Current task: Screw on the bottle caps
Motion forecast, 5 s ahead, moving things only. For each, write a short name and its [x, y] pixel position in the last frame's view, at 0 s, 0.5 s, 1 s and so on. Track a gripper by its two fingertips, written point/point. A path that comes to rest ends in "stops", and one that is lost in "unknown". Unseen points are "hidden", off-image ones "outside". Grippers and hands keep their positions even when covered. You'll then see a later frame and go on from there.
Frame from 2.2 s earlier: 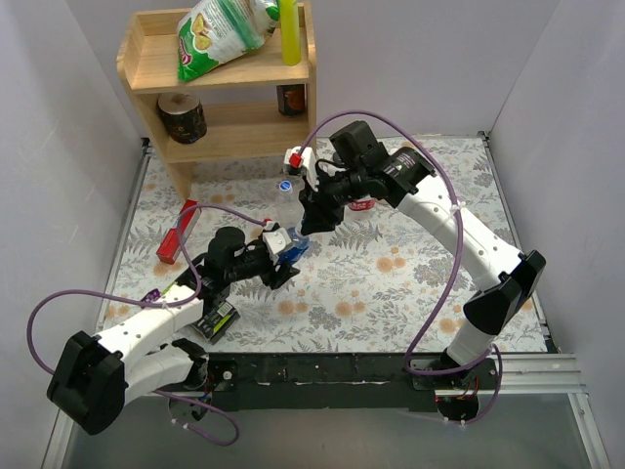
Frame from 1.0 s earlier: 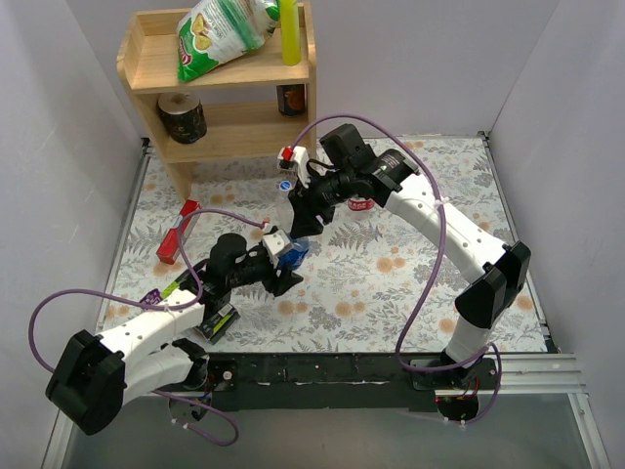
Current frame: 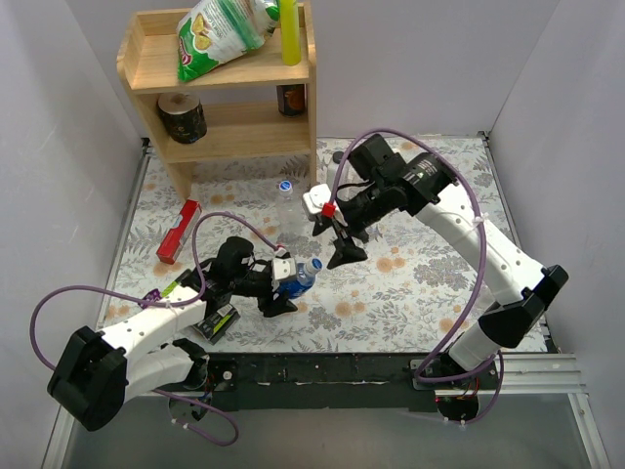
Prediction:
blue-labelled water bottle: [295, 284] [296, 283] [297, 283] [292, 278] [290, 278] [293, 281] [296, 283] [295, 279] [292, 268] [293, 266] [295, 286]
robot's left gripper: [295, 289]/[298, 308] [297, 288]/[298, 307] [298, 286]/[299, 306] [292, 282]/[296, 301] [277, 271]/[286, 288] [287, 284]/[290, 303] [293, 287]/[293, 307] [294, 287]/[293, 306] [277, 268]/[285, 285] [279, 268]/[286, 286] [286, 292]/[285, 311]
robot's right gripper: [326, 267]/[313, 238] [330, 279]/[315, 255] [323, 275]/[312, 257] [315, 266]/[311, 258] [301, 244]/[303, 239] [327, 247]/[323, 218] [327, 277]/[313, 249] [324, 273]/[316, 261] [309, 247]/[311, 242] [322, 230]/[326, 215] [336, 278]/[323, 243]

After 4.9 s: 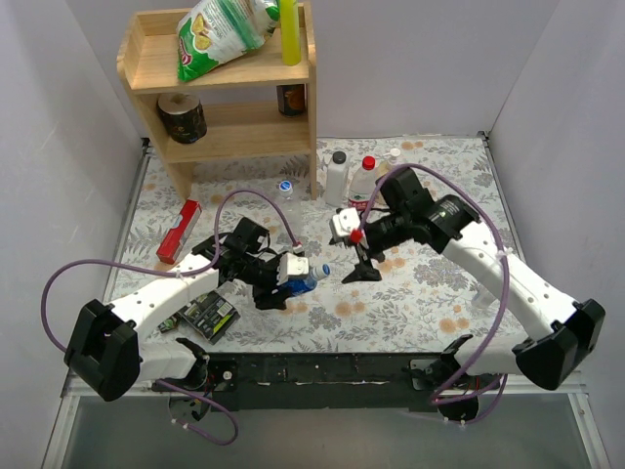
blue-labelled water bottle: [295, 286] [295, 286] [295, 283] [295, 275] [296, 268] [295, 281] [294, 291] [293, 272] [293, 253] [295, 277] [295, 278]
robot's left gripper: [286, 288]/[286, 307] [288, 291]/[287, 310] [289, 290]/[288, 309] [277, 262]/[285, 279] [280, 275]/[285, 294] [280, 298]/[278, 317] [284, 295]/[282, 314] [280, 288]/[282, 307] [275, 258]/[285, 274] [282, 281]/[282, 300] [285, 282]/[284, 301]
robot's right gripper: [341, 279]/[330, 244] [331, 284]/[316, 257] [325, 277]/[319, 267] [313, 237]/[315, 232] [341, 227]/[341, 202] [339, 292]/[325, 268] [327, 286]/[317, 268] [319, 267]/[319, 265] [314, 229]/[316, 220] [333, 272]/[320, 239] [324, 273]/[315, 258]

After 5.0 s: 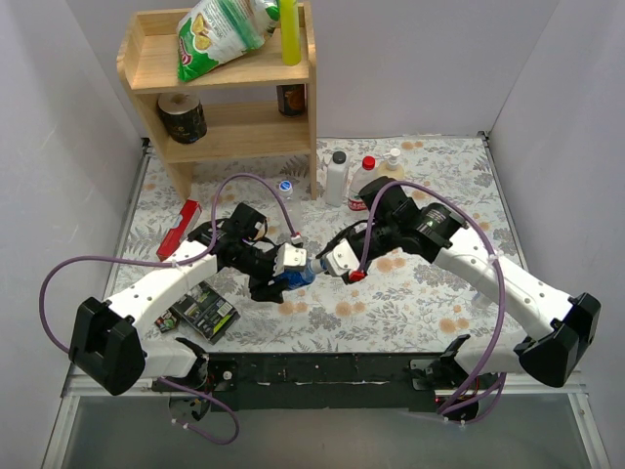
blue-labelled water bottle: [295, 278] [291, 256] [289, 249] [293, 246] [293, 245] [293, 237] [294, 222] [288, 235] [289, 237] [291, 235] [298, 236]
robot's left gripper: [285, 282]/[284, 301] [276, 257]/[282, 276] [276, 254]/[282, 273] [290, 258]/[292, 277] [291, 258]/[292, 277] [290, 250]/[295, 268] [284, 231]/[293, 248] [290, 247]/[295, 265] [293, 249]/[297, 268] [293, 250]/[298, 268] [284, 234]/[298, 265]
robot's right gripper: [323, 273]/[316, 259] [312, 240]/[313, 232] [327, 225]/[326, 201] [324, 241]/[316, 215] [319, 231]/[315, 214] [311, 214]/[311, 206] [312, 201]/[319, 186] [310, 221]/[308, 199] [302, 221]/[299, 202] [298, 211]/[297, 204] [302, 216]/[302, 207]

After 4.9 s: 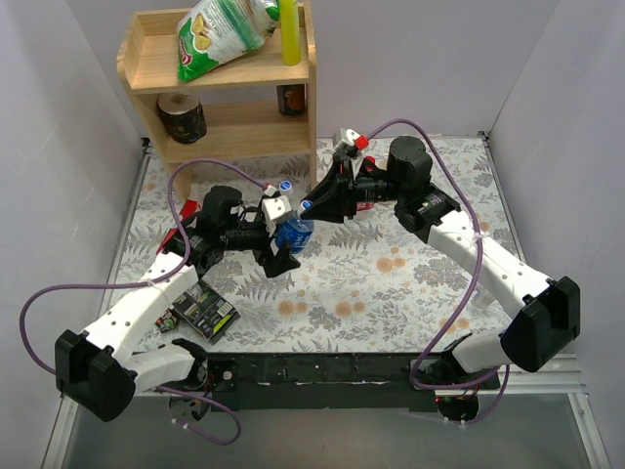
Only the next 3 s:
blue-labelled water bottle: [294, 235] [327, 238] [352, 226] [360, 218] stops
robot's left gripper: [287, 233]/[301, 263] [258, 258]/[273, 290] [244, 276]/[260, 307] stops
robot's right gripper: [301, 212]/[301, 203] [334, 219]/[335, 209] [359, 207]/[362, 199] [361, 200]/[365, 193] [358, 200]/[362, 192] [353, 203]/[359, 191] [358, 205]/[373, 183]

